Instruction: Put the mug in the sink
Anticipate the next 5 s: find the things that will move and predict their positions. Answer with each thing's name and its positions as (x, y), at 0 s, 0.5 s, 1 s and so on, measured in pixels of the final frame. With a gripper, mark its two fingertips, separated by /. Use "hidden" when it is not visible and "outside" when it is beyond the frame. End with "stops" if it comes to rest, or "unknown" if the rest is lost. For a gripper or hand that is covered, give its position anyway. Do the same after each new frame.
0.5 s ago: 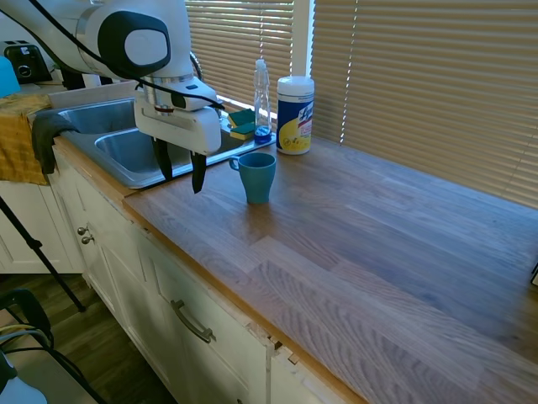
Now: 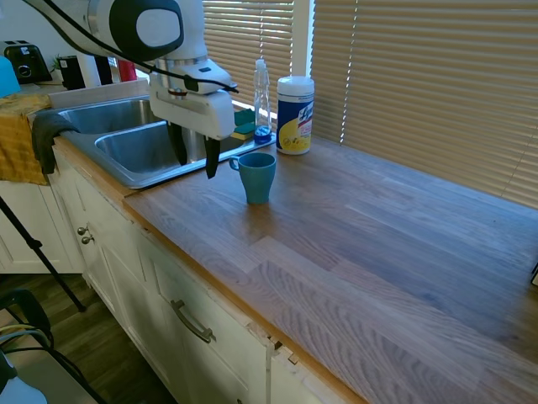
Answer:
teal mug: (256, 178) (256, 178) (256, 178) (256, 178) (256, 178) (255, 177) (250, 168) (213, 134) (184, 115) (178, 122) (173, 129)
robot gripper: (183, 165)/(210, 178) (213, 161)/(236, 177) (243, 157)/(261, 176) (256, 169)/(272, 190) (256, 179)/(266, 196) (258, 189)/(262, 197) (257, 182)/(259, 186) (222, 144)/(225, 148) (193, 125)/(196, 128) (187, 131)/(189, 134) (180, 138)/(182, 141)

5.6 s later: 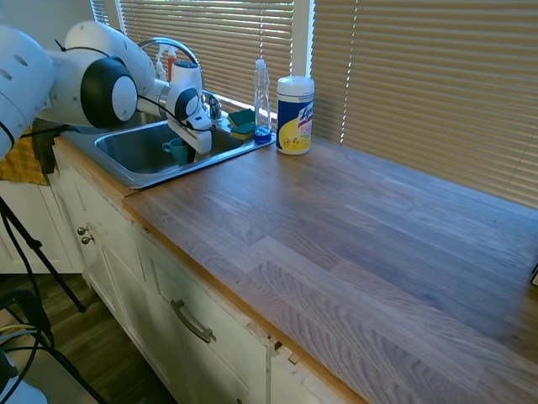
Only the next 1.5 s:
teal mug: (180, 151) (182, 160) (183, 163) (184, 166)
robot gripper: (187, 162)/(190, 164) (190, 168)/(192, 170) (191, 164)/(197, 170) (192, 160)/(202, 168)

